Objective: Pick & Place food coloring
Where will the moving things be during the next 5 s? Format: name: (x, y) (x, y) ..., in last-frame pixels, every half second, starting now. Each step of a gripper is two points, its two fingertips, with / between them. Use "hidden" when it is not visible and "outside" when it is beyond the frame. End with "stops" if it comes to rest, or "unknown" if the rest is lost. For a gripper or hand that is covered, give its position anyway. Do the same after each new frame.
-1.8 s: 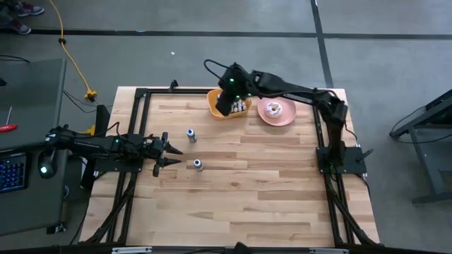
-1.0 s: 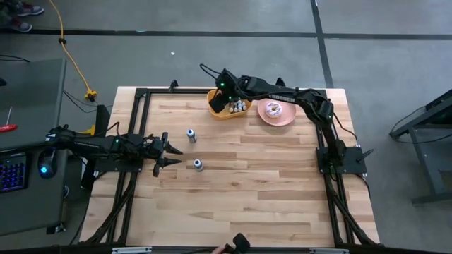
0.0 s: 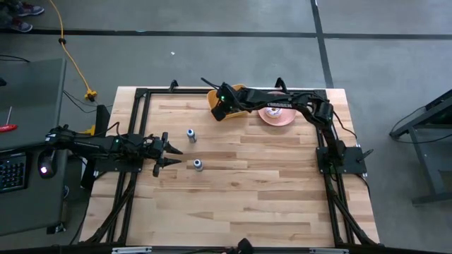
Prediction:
robot's right gripper: (222, 105)/(226, 103) (225, 105)/(229, 103) (226, 105)/(230, 103) (226, 106)/(232, 103) (227, 103)/(233, 99) (211, 107)/(214, 100) (215, 129)/(214, 122) (220, 155)/(218, 147) (213, 163)/(211, 155) (206, 164)/(206, 156) (200, 165)/(202, 154)

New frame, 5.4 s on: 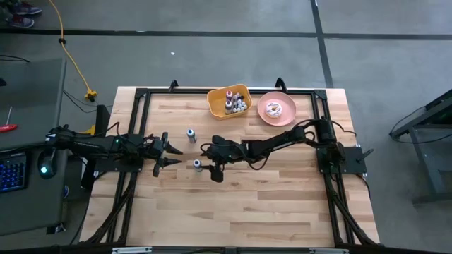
dark blue food coloring bottle: (198, 165) (198, 165) (198, 166) (198, 167) (198, 167) (198, 167) (199, 160) (207, 138) hidden hidden hidden
robot's right gripper: (200, 167)/(200, 156) (198, 168)/(198, 157) (195, 171)/(196, 160) (195, 171)/(195, 161) (194, 169)/(195, 161) (194, 168)/(195, 162) (193, 165)/(194, 160) (200, 141)/(202, 136) (215, 104)/(218, 100) (212, 96)/(216, 93) (212, 90)/(217, 88)

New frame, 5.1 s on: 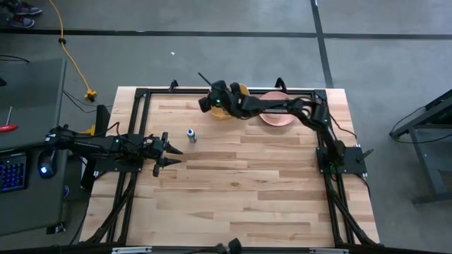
robot's right gripper: (210, 90)/(215, 88) (210, 85)/(215, 84) (214, 90)/(218, 89) (217, 91)/(221, 91) (215, 93)/(221, 92) (210, 91)/(216, 88) (201, 95)/(204, 89) (208, 111)/(207, 104) (196, 124)/(195, 117) (190, 126)/(190, 118) (190, 132)/(190, 124)

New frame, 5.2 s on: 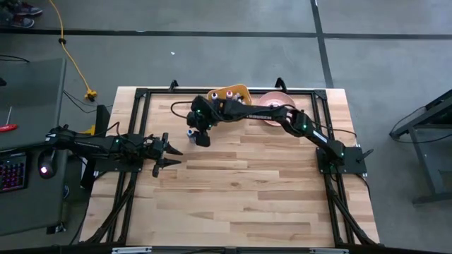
robot's right gripper: (191, 136)/(190, 128) (189, 134)/(189, 126) (189, 135)/(189, 127) (189, 136)/(189, 128) (189, 136)/(190, 129) (190, 137)/(190, 129) (190, 135)/(190, 131) (191, 133)/(191, 129) (190, 131)/(190, 127) (191, 111)/(191, 107) (204, 91)/(207, 87)

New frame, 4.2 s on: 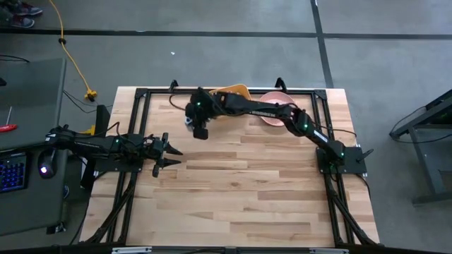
robot's right gripper: (189, 125)/(189, 120) (192, 101)/(194, 97) (211, 89)/(214, 86) (212, 98)/(215, 95) (214, 103)/(217, 100) (214, 103)/(217, 100) (215, 103)/(218, 100) (215, 104)/(218, 100) (215, 104)/(219, 100) (216, 105)/(219, 101) (212, 103)/(216, 98)

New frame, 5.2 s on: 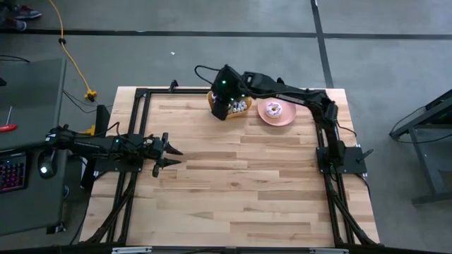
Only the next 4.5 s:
robot's right gripper: (213, 104)/(215, 99) (226, 115)/(227, 114) (241, 125)/(241, 125) (267, 132)/(267, 132) (283, 135)/(283, 135) (284, 137)/(284, 137) (281, 139)/(281, 139) stops

